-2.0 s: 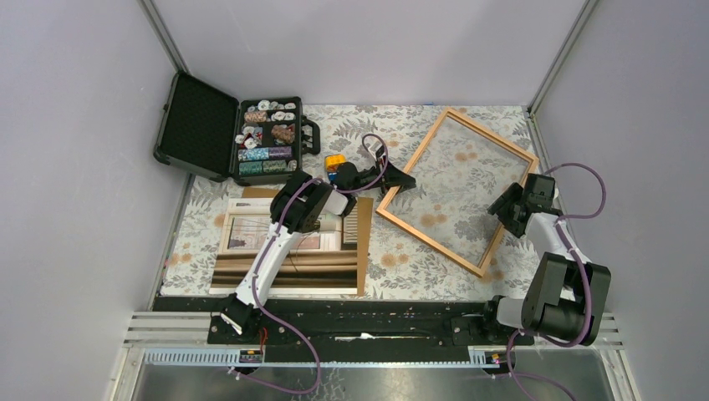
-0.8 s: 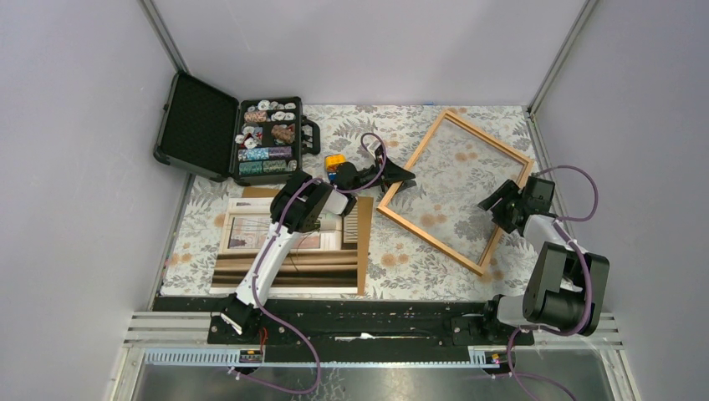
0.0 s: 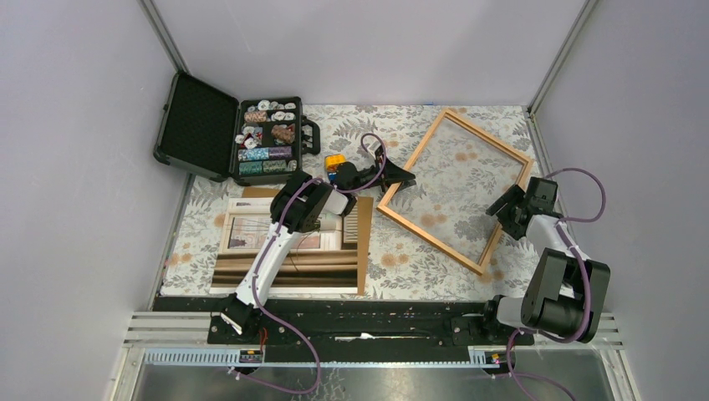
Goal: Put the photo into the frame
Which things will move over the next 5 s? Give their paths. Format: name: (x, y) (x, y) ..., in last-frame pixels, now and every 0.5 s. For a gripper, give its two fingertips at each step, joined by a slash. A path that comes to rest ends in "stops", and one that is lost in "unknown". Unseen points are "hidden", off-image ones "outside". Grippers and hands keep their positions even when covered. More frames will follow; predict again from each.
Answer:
wooden picture frame: (459, 186) (455, 179) (453, 177) (453, 178) (455, 180) (462, 183) (471, 189) stops
robot's left gripper: (414, 179)/(414, 174) (413, 174)/(413, 169) (412, 172)/(411, 167) (412, 172)/(411, 166) (413, 180)/(410, 164) (416, 188)/(429, 178) (415, 191)/(441, 192) (382, 189)/(412, 194) (329, 229)/(359, 231) (308, 251)/(338, 245) (307, 258)/(336, 252)
robot's right gripper: (488, 211)/(503, 227) (484, 201)/(497, 215) (482, 198)/(495, 211) (469, 202)/(479, 216) (489, 199)/(504, 215) (493, 198)/(509, 214) (492, 198)/(508, 214) (456, 203)/(477, 216) (380, 235)/(402, 239) (361, 231)/(380, 235) (351, 226)/(369, 230)

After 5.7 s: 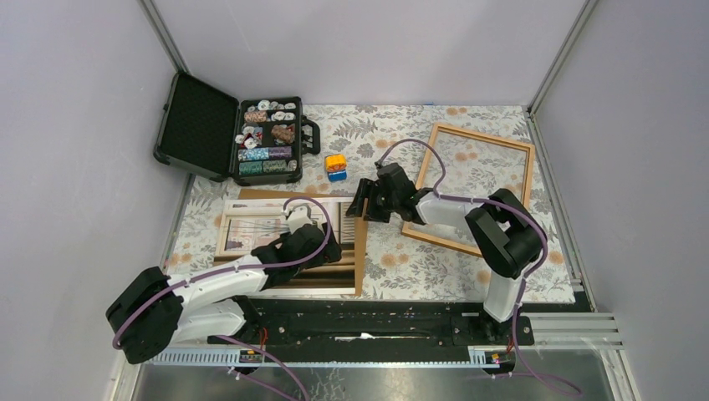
robot's left gripper: (311, 255)/(339, 248) (312, 254)/(340, 247) (313, 253)/(341, 247) (309, 248)/(337, 242) (284, 239)/(312, 226) (281, 247)/(307, 233) (285, 243)/(310, 229) stops
robot's right gripper: (348, 213)/(364, 217) (341, 207)/(358, 211) (339, 209)/(355, 214) (357, 247)/(374, 251) (347, 276)/(364, 269) (333, 288)/(345, 268) (314, 295)/(320, 275) (312, 293)/(318, 274) (312, 283)/(317, 267) (330, 280)/(338, 262) (339, 276)/(362, 257)

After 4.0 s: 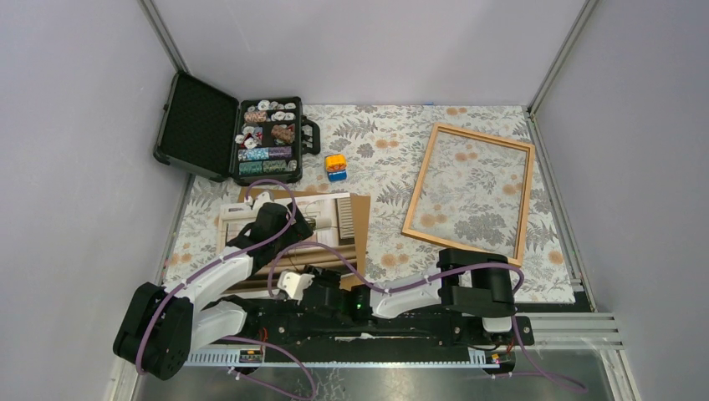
photo print with white back: (285, 244) (285, 243) (286, 243) (286, 243) (286, 243) (286, 242) (287, 242) (307, 234) (334, 224) (359, 213) (372, 189)
robot's left gripper: (286, 242)/(311, 228) (286, 242)/(311, 228) (287, 242)/(311, 228) (287, 241)/(312, 227) (287, 241)/(312, 227) (287, 241)/(312, 227) (287, 241)/(312, 227) (295, 242)/(319, 230) (311, 230)/(333, 223) (347, 243)/(367, 242) (349, 238)/(369, 236)
robot's right gripper: (312, 282)/(318, 266) (331, 280)/(340, 261) (342, 270)/(367, 255) (361, 270)/(377, 273) (358, 267)/(365, 270) (355, 261)/(362, 264) (350, 255)/(355, 259) (361, 253)/(361, 253) (403, 231)/(403, 231) (416, 214)/(416, 214) (429, 194)/(429, 194)

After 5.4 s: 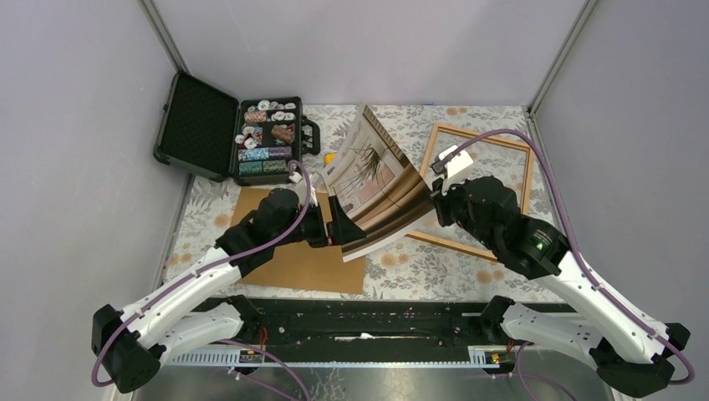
photo print with white back: (374, 186) (377, 183) (409, 181) (436, 183) (442, 204) (455, 219) (456, 229) (457, 232) (459, 233) (463, 232) (466, 227)
robot's left gripper: (343, 236)/(365, 233) (334, 223)/(357, 219) (335, 212)/(358, 206) (353, 205)/(367, 196) (364, 237)/(374, 220) (373, 259)/(380, 236) (386, 258)/(390, 237) (386, 278)/(393, 256) (401, 274)/(402, 271) (417, 257)/(417, 257) (431, 243)/(431, 243)
robot's right gripper: (429, 192)/(429, 192) (436, 179)/(436, 179) (480, 123)/(480, 123) (500, 176)/(500, 176) (484, 235)/(484, 235) (492, 259)/(492, 259) (490, 266)/(490, 266) (490, 264)/(490, 264) (490, 263)/(490, 263) (488, 275)/(493, 251) (466, 257)/(489, 222)

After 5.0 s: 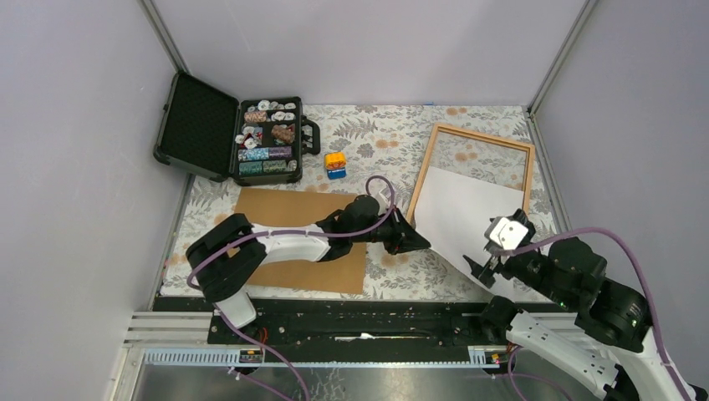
photo print with white back: (466, 227) (462, 224) (470, 211) (472, 200) (475, 189) stops
robot's left gripper: (429, 243)/(429, 243) (417, 244)/(417, 244) (428, 233)/(428, 233) (432, 225)/(432, 225) (431, 217)/(431, 217) (433, 221)/(433, 221) (416, 222)/(436, 214) (364, 228)/(392, 226) (298, 232)/(328, 223) (288, 266)/(314, 251) (295, 262)/(320, 246)
robot's right gripper: (463, 253)/(487, 219) (433, 216)/(467, 205) (438, 204)/(475, 200) (451, 197)/(489, 197) (452, 198)/(490, 198) (451, 200)/(489, 199) (449, 202)/(486, 201) (432, 210)/(466, 209) (380, 234)/(406, 235) (356, 241)/(379, 247) (354, 239)/(375, 247)

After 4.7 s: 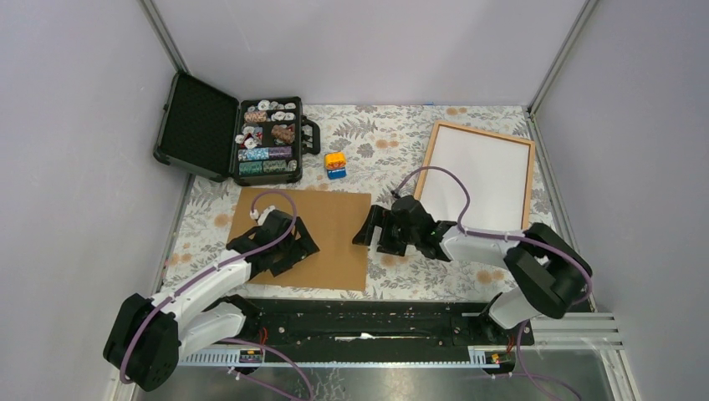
brown backing board: (299, 237) (301, 235) (300, 232) (302, 231) (310, 231) (316, 234) stops
robot's left gripper: (291, 265)/(317, 249) (297, 261)/(321, 245) (297, 260)/(321, 245) (300, 260)/(325, 247) (313, 260)/(336, 248) (330, 261)/(352, 250) (347, 266)/(369, 256) (337, 263)/(362, 256) (277, 249)/(303, 233) (281, 257)/(306, 240) (303, 250)/(326, 234)
robot's right gripper: (354, 240)/(376, 248) (356, 239)/(376, 249) (351, 226)/(371, 235) (355, 230)/(377, 236) (372, 245)/(395, 251) (368, 244)/(385, 252) (378, 236)/(392, 245) (397, 249)/(419, 256) (387, 252)/(408, 258) (382, 248)/(400, 254) (383, 239)/(400, 244)

